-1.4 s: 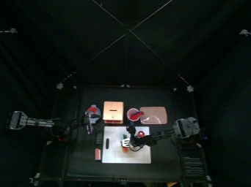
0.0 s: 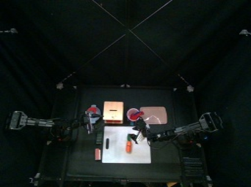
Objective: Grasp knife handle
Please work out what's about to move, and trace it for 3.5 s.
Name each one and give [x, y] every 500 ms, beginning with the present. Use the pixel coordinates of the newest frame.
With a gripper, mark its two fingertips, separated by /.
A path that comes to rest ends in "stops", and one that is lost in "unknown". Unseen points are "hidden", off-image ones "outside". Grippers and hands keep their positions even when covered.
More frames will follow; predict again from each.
robot's right gripper: [128, 137]/[133, 131] [136, 134]/[138, 125] [139, 132]/[140, 123] [138, 122]/[142, 115] [142, 113]/[147, 110] [140, 114]/[146, 112] [137, 113]/[143, 112] [135, 116]/[141, 114]

